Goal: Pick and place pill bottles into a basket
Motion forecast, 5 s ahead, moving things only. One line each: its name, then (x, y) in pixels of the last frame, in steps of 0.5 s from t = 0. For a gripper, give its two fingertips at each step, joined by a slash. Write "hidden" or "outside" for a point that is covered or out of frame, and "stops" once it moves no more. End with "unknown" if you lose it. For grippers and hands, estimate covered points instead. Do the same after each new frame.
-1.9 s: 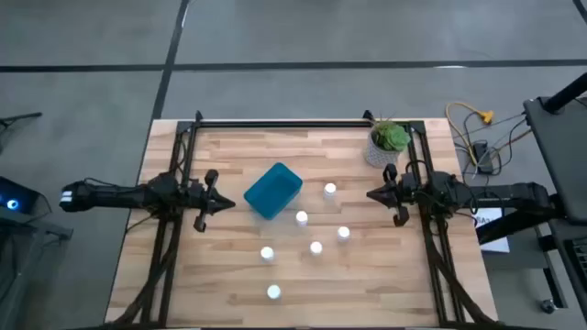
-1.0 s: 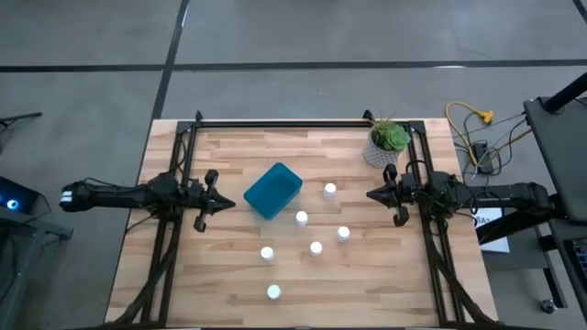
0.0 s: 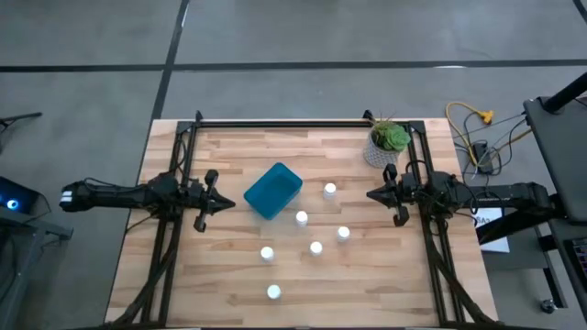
robot's left gripper: (236, 207)/(236, 207) (236, 207)/(236, 207) (236, 207)/(236, 207) (236, 207)/(236, 207) (236, 207)/(236, 207) (236, 207)/(236, 207) (237, 203)/(237, 203) (234, 197)/(234, 197) (224, 189)/(224, 189) (213, 162)/(213, 162) (207, 142)/(207, 142)
robot's right gripper: (366, 194)/(366, 194) (366, 194)/(366, 194) (366, 194)/(366, 194) (366, 194)/(366, 194) (366, 194)/(366, 194) (366, 194)/(366, 194) (367, 193)/(367, 193) (372, 181)/(372, 181) (373, 172)/(373, 172) (408, 155)/(408, 155) (400, 148)/(400, 148)

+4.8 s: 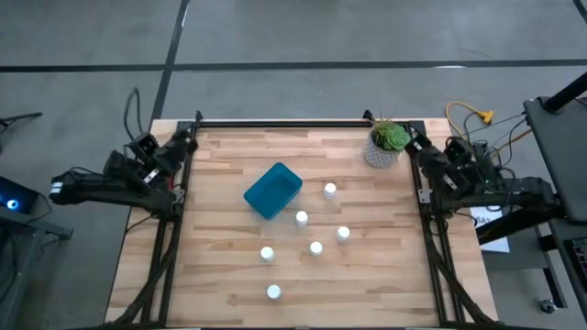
robot's left gripper: (199, 146)/(199, 146) (221, 140)/(221, 140) (244, 150)/(244, 150) (248, 154)/(248, 154) stops
robot's right gripper: (415, 150)/(415, 150) (393, 151)/(393, 151) (372, 165)/(372, 164) (364, 189)/(361, 181) (358, 203)/(353, 188) (351, 222)/(345, 207) (349, 231)/(344, 217) (344, 236)/(339, 223) (344, 239)/(339, 226) stops

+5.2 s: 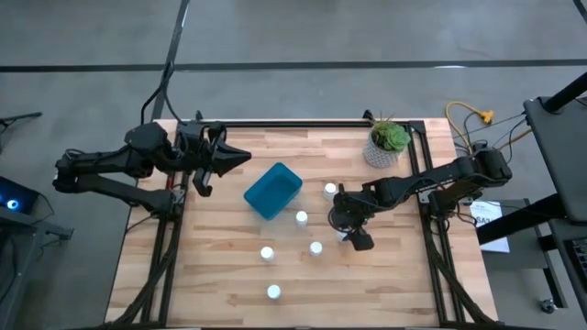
white pill bottle: (343, 235) (342, 235) (341, 235) (342, 235) (342, 233) (342, 231) (337, 223) (330, 214) (318, 192) (307, 182) (291, 174)
robot's left gripper: (250, 155)/(250, 155) (250, 155)/(250, 155) (250, 155)/(250, 155) (250, 155)/(250, 155) (250, 155)/(250, 155) (250, 154)/(250, 154) (250, 152)/(250, 152) (248, 150)/(248, 150) (239, 132)/(239, 132) (239, 132)/(239, 132) (234, 132)/(234, 132)
robot's right gripper: (342, 240)/(337, 228) (339, 243)/(335, 230) (341, 242)/(336, 230) (342, 242)/(338, 230) (341, 240)/(338, 231) (342, 239)/(340, 230) (335, 233)/(332, 225) (325, 220)/(323, 212) (312, 197)/(310, 188) (301, 185)/(301, 177) (286, 177)/(286, 169)

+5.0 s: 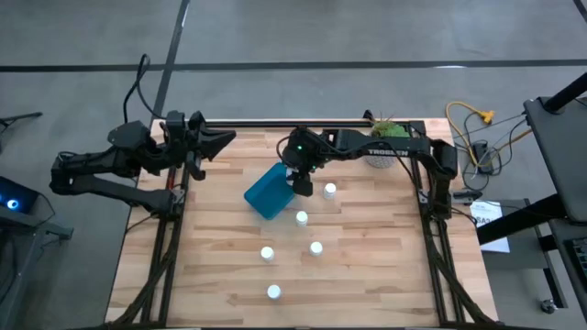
white pill bottle: (291, 174) (289, 175) (287, 177) (286, 178) (287, 181) (288, 184) stops
robot's right gripper: (286, 177)/(286, 169) (281, 180)/(282, 172) (283, 180)/(283, 173) (284, 182)/(285, 174) (284, 183)/(285, 176) (284, 187)/(285, 180) (284, 188)/(285, 179) (285, 187)/(286, 178) (286, 185)/(286, 174) (298, 187)/(299, 174) (310, 190)/(310, 175)

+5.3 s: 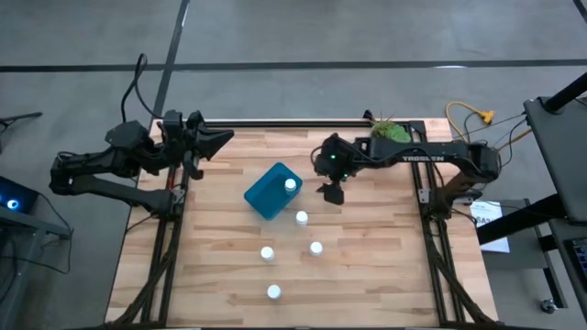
white pill bottle: hidden (329, 192) (329, 192) (329, 192) (329, 192) (329, 192) (329, 191) (320, 179) (308, 169) (297, 166) (287, 165)
robot's right gripper: (317, 191)/(317, 177) (324, 195)/(324, 182) (327, 191)/(328, 179) (327, 192)/(327, 179) (326, 195)/(326, 183) (326, 196)/(327, 186) (326, 194)/(326, 187) (317, 185)/(318, 178) (306, 170)/(307, 162) (295, 168)/(296, 160) (284, 167)/(285, 160)

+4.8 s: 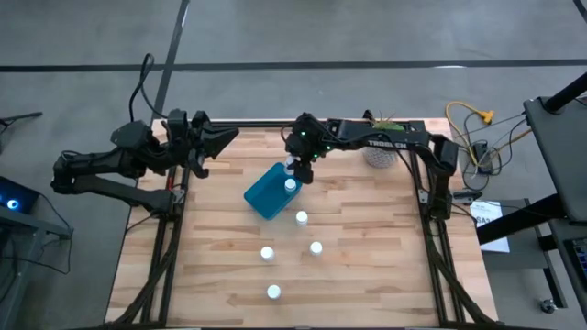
white pill bottle: (290, 165) (284, 166) (282, 167) (282, 168) (281, 172) (281, 175) stops
robot's right gripper: (288, 167)/(288, 159) (280, 167)/(281, 160) (280, 168)/(281, 161) (280, 169)/(281, 162) (279, 174)/(280, 167) (278, 179)/(278, 172) stops

